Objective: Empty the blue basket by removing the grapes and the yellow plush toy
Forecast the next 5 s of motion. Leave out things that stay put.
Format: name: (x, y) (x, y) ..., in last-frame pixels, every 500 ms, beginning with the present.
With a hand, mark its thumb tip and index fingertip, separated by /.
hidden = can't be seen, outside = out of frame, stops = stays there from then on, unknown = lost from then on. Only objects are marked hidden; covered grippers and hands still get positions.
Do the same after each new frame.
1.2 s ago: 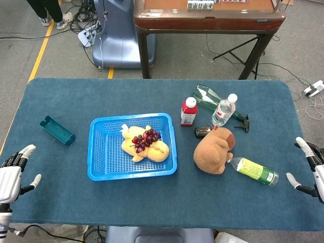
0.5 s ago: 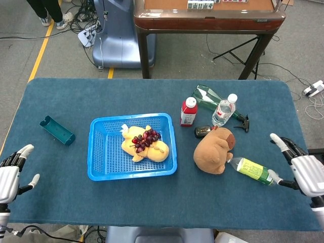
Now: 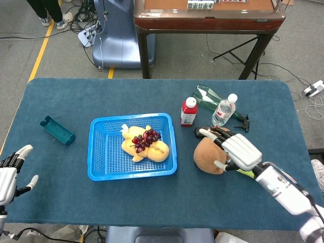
bunch of dark red grapes: (145, 140) (145, 140) (145, 140) (145, 139) (170, 125) (195, 120) (211, 127) (215, 132) (201, 138) (190, 150) (190, 150)
left robot hand: (36, 176)/(31, 147) (33, 178)/(26, 148) (27, 179)/(19, 149) (25, 179)/(17, 150) (27, 178)/(20, 149) (32, 176)/(26, 147) (39, 173)/(34, 144) (47, 171)/(45, 141) (68, 167)/(71, 138) (105, 161)/(116, 136) (133, 161)/(148, 139)
right robot hand: (215, 162)/(200, 131) (169, 152)/(147, 126) (151, 147)/(130, 124) (147, 146)/(137, 133) (173, 132)/(163, 117) (197, 126)/(184, 104) (212, 130)/(195, 100) (224, 135)/(209, 100) (237, 142)/(228, 103) (255, 157)/(249, 116) (260, 160)/(257, 119)

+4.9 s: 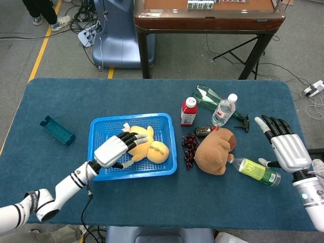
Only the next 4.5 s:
yellow plush toy: (145, 145) (145, 145) (145, 145) (143, 144) (130, 141) (94, 127) (69, 127) (59, 135) (53, 141) (52, 145)
left robot hand: (132, 162)/(147, 140) (134, 156)/(152, 137) (138, 155)/(156, 139) (140, 153)/(152, 139) (127, 147)/(137, 130) (93, 133)/(96, 113) (71, 132)/(70, 111) (60, 139)/(58, 113) (51, 144)/(44, 111) (46, 148)/(35, 114)
right robot hand: (259, 159)/(256, 118) (263, 162)/(261, 121) (268, 163)/(268, 121) (271, 162)/(273, 121) (271, 162)/(274, 120) (269, 161)/(272, 119) (268, 161)/(270, 120) (270, 162)/(273, 121) (278, 164)/(283, 123) (282, 167)/(291, 126)

